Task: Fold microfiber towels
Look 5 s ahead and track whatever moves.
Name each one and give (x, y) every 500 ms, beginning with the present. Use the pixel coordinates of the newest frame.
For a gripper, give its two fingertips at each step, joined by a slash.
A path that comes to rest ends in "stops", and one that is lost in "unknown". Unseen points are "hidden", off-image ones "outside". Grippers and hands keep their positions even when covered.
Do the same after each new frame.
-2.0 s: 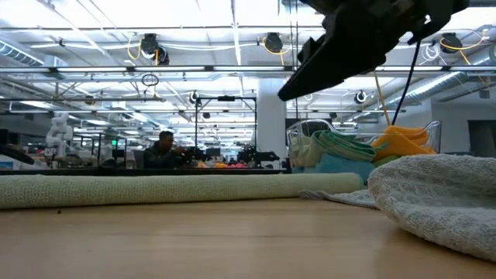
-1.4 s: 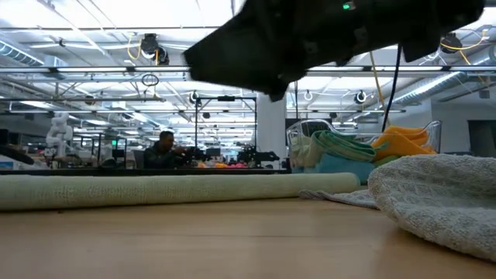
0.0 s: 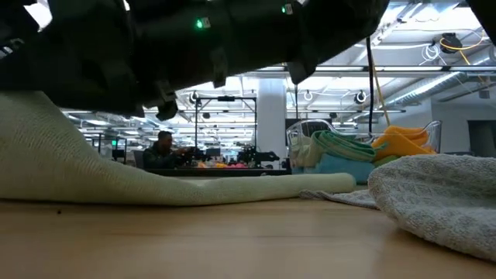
pale green microfiber towel: (132, 174) (129, 169) (126, 163) (127, 155) (140, 139) (144, 119) (155, 97) (208, 85) (210, 85) (213, 85) (213, 127)
robot's left gripper: outside outside (4, 92)/outside (17, 125)/outside (10, 147)/outside outside outside outside outside outside outside
robot's right gripper: outside/(37, 94) outside/(17, 77) (36, 90)/(38, 90) (78, 93)/(79, 93) (83, 94)/(83, 94) (129, 20)/(129, 20) outside outside outside outside (303, 61)/(303, 61)

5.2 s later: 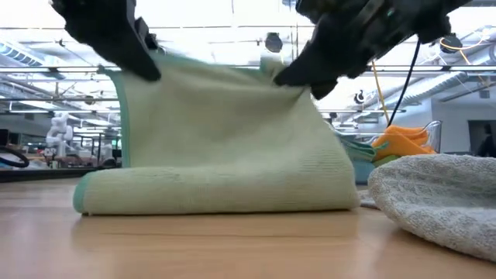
pale green microfiber towel: (217, 147) (211, 161) (212, 170) (213, 179) (209, 183) (201, 186) (205, 184) (205, 184) (210, 170) (205, 137) (205, 136)
robot's left gripper: (151, 79)/(151, 79) (161, 109)/(161, 109) (160, 127)/(157, 127) (204, 93)/(204, 89) (185, 165)/(186, 170) (176, 133)/(176, 134) (158, 119)/(153, 120) (138, 172)/(105, 204) (145, 189)/(144, 190) (144, 101)/(142, 98) (143, 107)/(143, 106)
robot's right gripper: (280, 90)/(280, 91) (267, 132)/(267, 132) (264, 137)/(267, 138) (263, 103)/(264, 106) (272, 97)/(268, 101) (258, 181)/(256, 177) (287, 123)/(279, 126) (323, 111)/(304, 116) (313, 106)/(300, 106) (307, 132)/(290, 118) (305, 153)/(290, 141)

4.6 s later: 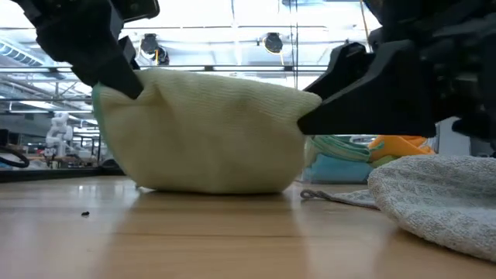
pale green microfiber towel: (203, 130) (205, 138) (207, 139) (210, 135) (210, 131) (202, 121) (189, 112) (180, 113) (173, 138) (155, 113) (150, 159)
robot's left gripper: (143, 100)/(141, 98) (143, 113)/(142, 113) (153, 112)/(152, 111) (159, 97)/(159, 96) (154, 88)/(154, 87) (157, 81)/(158, 79) (125, 78)/(125, 77) (115, 95)/(115, 94) (89, 89)/(87, 85) (58, 6)/(55, 2) (47, 86)/(45, 85)
robot's right gripper: (298, 126)/(287, 112) (307, 150)/(290, 138) (306, 151)/(281, 140) (285, 115)/(276, 117) (310, 103)/(292, 107) (255, 108)/(266, 105) (243, 93)/(243, 95) (255, 126)/(255, 128) (263, 83)/(263, 86) (286, 83)/(285, 86) (266, 111)/(266, 114)

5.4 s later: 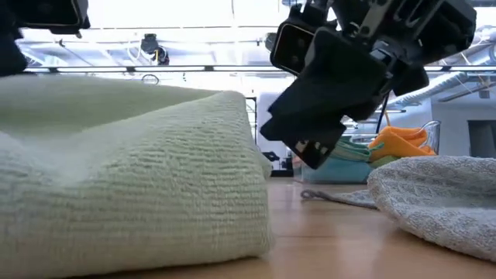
pale green microfiber towel: (116, 177) (116, 182) (118, 166) (120, 150) (121, 141) (125, 146) (126, 145) (117, 153) (109, 161) (101, 168) (94, 175)
robot's left gripper: outside outside outside outside outside outside outside (65, 45)/outside (94, 119)/(73, 49) (23, 120)/(20, 114) (36, 147)/(25, 117)
robot's right gripper: (268, 119)/(263, 134) (249, 112)/(246, 128) (253, 114)/(242, 149) (268, 61)/(216, 156) outside/(174, 111) (193, 72)/(180, 139) (189, 76)/(187, 79) (215, 124)/(215, 126) (177, 132)/(177, 138) (204, 100)/(198, 128) (216, 76)/(207, 99)

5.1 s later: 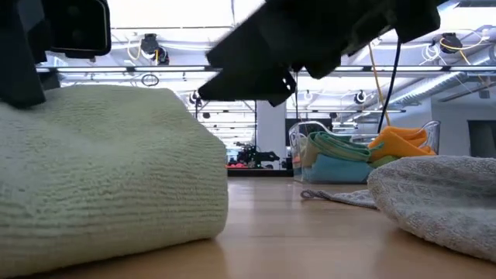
pale green microfiber towel: (93, 177) (97, 170) (95, 169) (156, 139) (257, 87) (289, 45) (278, 38) (270, 33) (274, 33) (275, 29) (272, 32)
robot's left gripper: (44, 146)/(30, 110) (58, 119)/(56, 114) (42, 88)/(41, 86) (54, 79)/outside (132, 43)/(124, 21) (189, 18)/(195, 1) (240, 20)/outside (253, 36)/(264, 7) (251, 37)/(261, 0) (256, 26)/outside outside
robot's right gripper: (207, 65)/(204, 95) (144, 74)/(145, 140) (64, 178)/(72, 202) (167, 130)/(167, 131) (286, 45)/(286, 45) (308, 33)/(308, 33) (285, 28)/(286, 28) (287, 10)/(287, 11) (288, 13)/(288, 13) (278, 12)/(278, 13) (272, 10)/(272, 10)

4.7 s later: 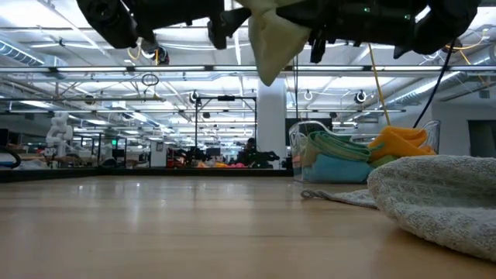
pale green microfiber towel: (276, 28) (269, 34) (261, 40) (263, 38) (266, 36) (266, 37) (263, 47) (262, 50) (261, 52) (264, 47) (267, 44)
robot's left gripper: (258, 6)/outside outside (259, 3)/(259, 1) outside outside (259, 2)/outside (257, 9)/(257, 7) (256, 15)/(257, 13) (255, 22)/(256, 20) outside (258, 14)/(258, 10)
robot's right gripper: (274, 14)/(274, 14) (272, 12)/(272, 16) (313, 27)/(310, 56) outside/(277, 25) outside/(268, 37) outside/(259, 32) (262, 18)/(260, 53) (261, 34)/(261, 42) (261, 34)/(262, 70) (260, 27)/(259, 49) (264, 31)/(263, 32)

